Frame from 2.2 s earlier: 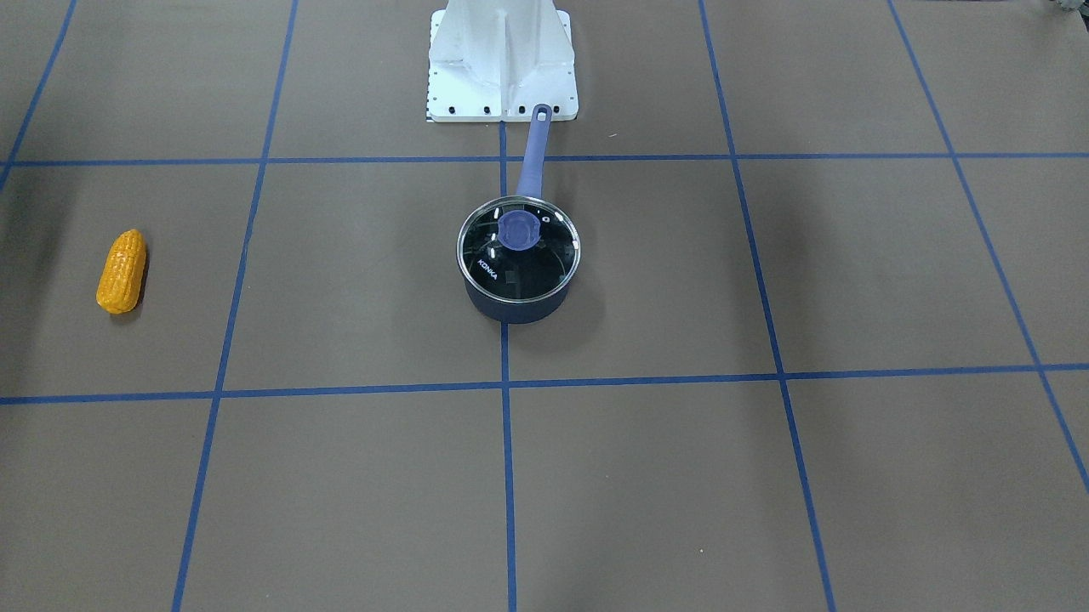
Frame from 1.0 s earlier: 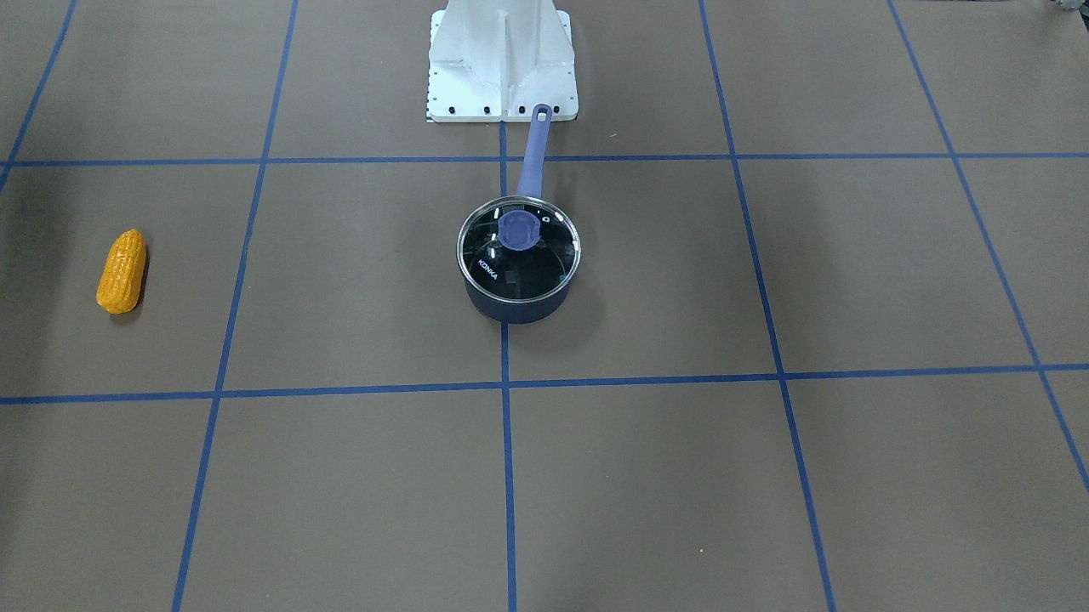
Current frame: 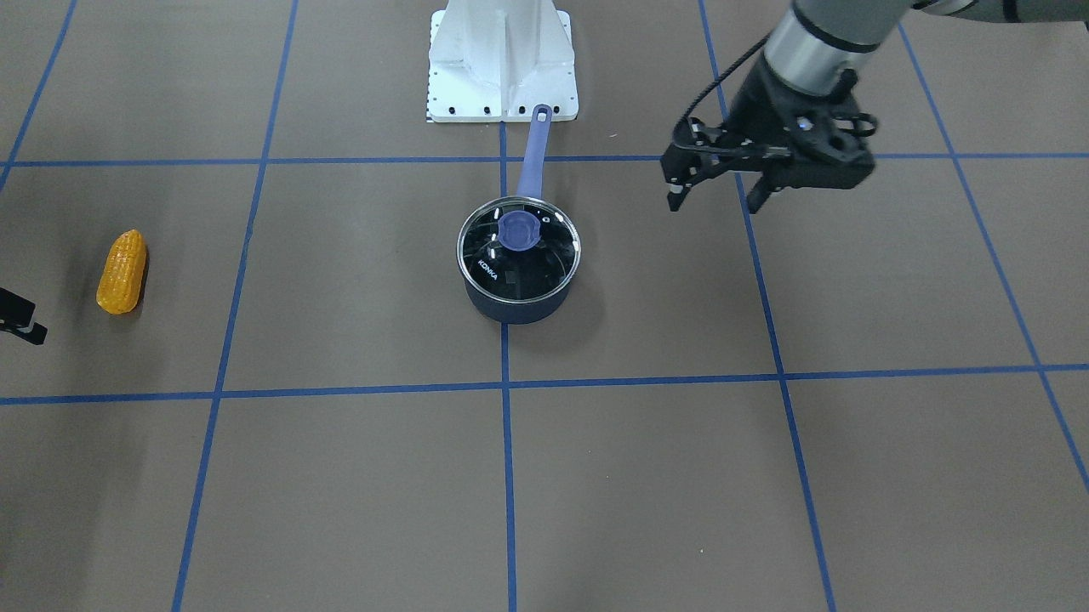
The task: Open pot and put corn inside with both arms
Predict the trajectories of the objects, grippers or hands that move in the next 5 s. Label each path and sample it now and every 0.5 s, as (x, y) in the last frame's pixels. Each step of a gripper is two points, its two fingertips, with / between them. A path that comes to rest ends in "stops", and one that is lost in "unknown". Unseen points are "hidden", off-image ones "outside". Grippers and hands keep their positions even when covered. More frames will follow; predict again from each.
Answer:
glass lid with blue knob: (519, 247) (519, 247) (519, 247) (519, 247) (518, 247) (516, 247) (548, 238) (589, 228) (646, 230) (734, 256) (822, 282)
robot's left gripper: (743, 210)/(671, 207) (624, 210)/(556, 209) (560, 216)/(493, 218) (547, 239)/(484, 242) (546, 248)/(486, 251) (535, 251)/(495, 253) (531, 240)/(490, 241) (600, 221)/(556, 219) (743, 235)/(698, 229) (833, 267)/(791, 259) (856, 284)/(816, 275)
robot's right gripper: (44, 338)/outside (84, 326)/(18, 335) (79, 304)/(15, 313) (80, 296)/(17, 306) (81, 298)/(17, 307) (82, 298)/(19, 307) (89, 294)/(26, 304) (123, 289)/(63, 296) (151, 283)/(92, 288) (158, 277)/(102, 282) (147, 274)/(117, 277)

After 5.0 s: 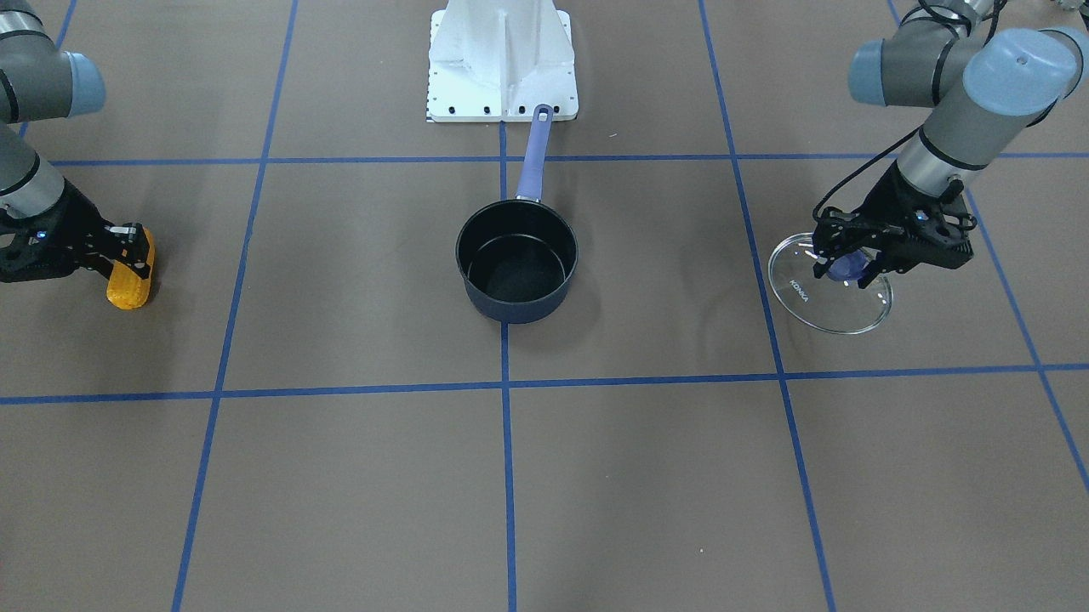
yellow corn cob: (131, 269) (135, 271) (162, 262) (214, 245) (301, 227) (382, 216) (453, 216) (483, 222) (500, 235) (509, 251) (517, 260)
glass lid with blue knob: (830, 284) (840, 291) (853, 296) stops
robot's left gripper: (857, 285)/(818, 276) (862, 291)/(824, 282) (878, 303)/(842, 293) (890, 303)/(852, 293) (902, 305)/(846, 290) (888, 291)/(830, 277) (927, 266)/(863, 252) (1061, 288)/(988, 270) outside/(1076, 277) outside outside
robot's right gripper: (145, 274)/(118, 277) (143, 276)/(115, 279) (182, 270)/(150, 272) (226, 248)/(192, 248) (327, 226)/(295, 225) (428, 218)/(398, 215) (474, 226)/(445, 222) (498, 228)/(471, 225) (520, 233)/(493, 230) (523, 249)/(495, 246) (531, 261)/(502, 259)

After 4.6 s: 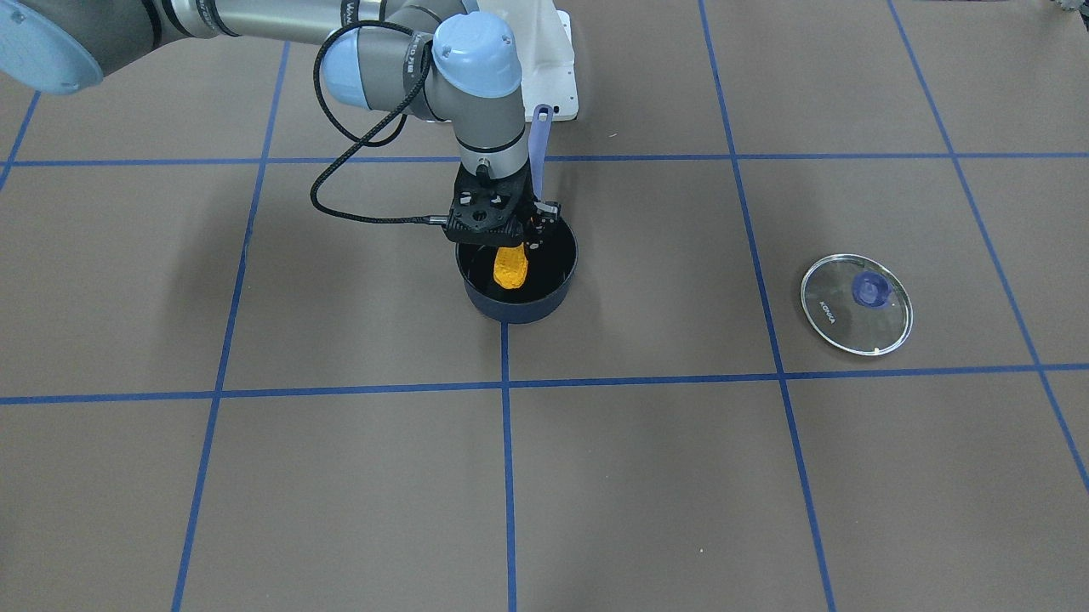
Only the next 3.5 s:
robot's right gripper: (525, 256)/(497, 253) (535, 263)/(499, 260) (499, 293)/(432, 293) (272, 349)/(193, 360) outside outside outside outside

